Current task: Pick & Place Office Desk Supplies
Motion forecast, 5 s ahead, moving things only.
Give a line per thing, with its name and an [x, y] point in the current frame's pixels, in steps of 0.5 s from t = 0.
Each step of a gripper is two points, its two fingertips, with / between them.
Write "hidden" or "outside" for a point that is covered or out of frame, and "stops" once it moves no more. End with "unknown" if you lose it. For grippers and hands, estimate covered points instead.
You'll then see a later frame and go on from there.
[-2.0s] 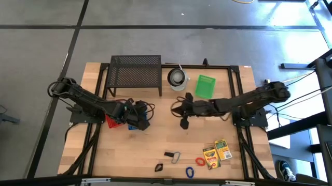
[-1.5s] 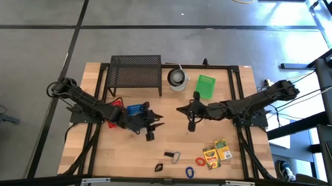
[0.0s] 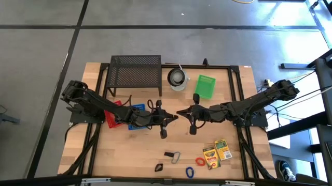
small dark red carabiner: [176, 115] [176, 116] [173, 113] [156, 107] hidden hidden hidden hidden hidden hidden hidden
robot's left gripper: [178, 117]/[178, 117] [178, 117]/[178, 117] [175, 113]/[175, 113] [157, 107]/[157, 107] [140, 110]/[140, 110] [137, 114]/[137, 114] [135, 117]/[137, 120] [134, 119]/[137, 122] [136, 118]/[139, 121] [139, 119]/[142, 123] [140, 119]/[142, 123]
robot's right gripper: [177, 112]/[177, 112] [176, 114]/[177, 110] [180, 119]/[182, 110] [183, 119]/[185, 112] [183, 118]/[185, 112] [183, 118]/[185, 112] [184, 121]/[185, 115] [198, 134]/[199, 128] [217, 139]/[218, 133] [222, 144]/[221, 138] [221, 143]/[221, 142]

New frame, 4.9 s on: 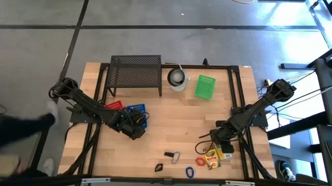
yellow crayon box with barcode: [223, 150] hidden hidden [184, 110] [182, 102] hidden hidden hidden hidden hidden hidden
yellow crayon box with colorful front: [212, 158] [208, 159] [205, 160] stops
robot's left gripper: [140, 119]/[142, 123] [140, 119]/[143, 122] [142, 117]/[145, 120] [151, 110]/[154, 114] [162, 116]/[165, 121] [164, 117]/[167, 123] stops
robot's right gripper: [221, 143]/[221, 141] [220, 141]/[220, 141] [199, 121]/[199, 121] [194, 107]/[194, 107] [190, 103]/[190, 103] [199, 94]/[199, 94] [206, 84]/[206, 84] [212, 84]/[212, 84] [211, 83]/[211, 83] stops

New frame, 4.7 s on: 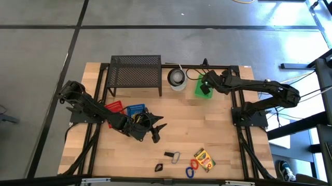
robot's right gripper: [212, 80]/[213, 80] [212, 81]/[212, 80] [211, 80]/[214, 79] [213, 81]/[216, 78] [210, 90]/[212, 88] [204, 131]/[205, 128] [204, 147]/[203, 143] [203, 152]/[201, 147] [202, 155]/[200, 151] [201, 153]/[201, 153] [200, 153]/[200, 153]

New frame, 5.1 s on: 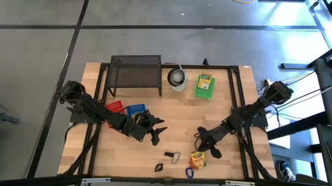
yellow crayon box with colorful front: [198, 160] [186, 136] [184, 117] [188, 103] [195, 94] [203, 85] [204, 85] [203, 86] stops
bright red carabiner: [193, 163] [189, 157] [187, 155] stops
robot's left gripper: [165, 122]/[167, 128] [165, 121]/[167, 127] [165, 118]/[168, 124] [166, 117]/[168, 123] [165, 117]/[168, 123] [165, 117]/[168, 124] [165, 118]/[168, 124] [165, 118]/[168, 124] [165, 118]/[167, 124] [165, 119]/[168, 126] [167, 135]/[167, 142]
robot's right gripper: [198, 151]/[198, 151] [191, 126]/[191, 126] [191, 118]/[191, 117] [196, 98]/[196, 97] [209, 86]/[209, 86] [209, 86]/[209, 85] [207, 87]/[207, 86] [206, 87]/[206, 86] [206, 85]/[208, 83] [206, 82]/[211, 77] [199, 93]/[202, 89]

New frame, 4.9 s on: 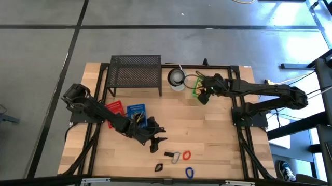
black rectangular clip: [169, 154] [169, 154] [169, 154] [170, 154] [170, 150] [173, 141] [177, 129] hidden hidden hidden hidden
robot's left gripper: [166, 132]/[167, 138] [169, 147]/[169, 153] [171, 153]/[169, 160] [169, 152]/[169, 158] [169, 155]/[168, 155] [174, 140]/[174, 140] [178, 128]/[178, 128] [159, 121]/[160, 121] [139, 118]/[139, 118] [138, 117]/[140, 119] [136, 114]/[140, 118]
robot's right gripper: [200, 90]/[203, 86] [196, 109]/[198, 104] [197, 119]/[200, 114] [197, 120]/[200, 115] [197, 120]/[200, 115] [197, 117]/[200, 111] [196, 112]/[199, 107] [194, 112]/[197, 107] [193, 111]/[196, 106] [190, 113]/[193, 108] [190, 114]/[193, 109]

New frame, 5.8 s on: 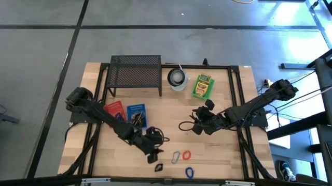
black teardrop-shaped clip: [159, 167] [158, 167] [158, 167] [160, 158] [163, 143] [165, 129] [165, 123] hidden hidden hidden hidden
robot's left gripper: [163, 144]/[163, 151] [163, 162]/[161, 170] [159, 164]/[157, 171] [158, 170]/[157, 170] [166, 150]/[166, 150] [169, 133]/[169, 134] [156, 114]/[156, 114] [141, 109]/[141, 109] [140, 108]/[140, 108] [139, 107]/[142, 111] [146, 111]/[148, 114]

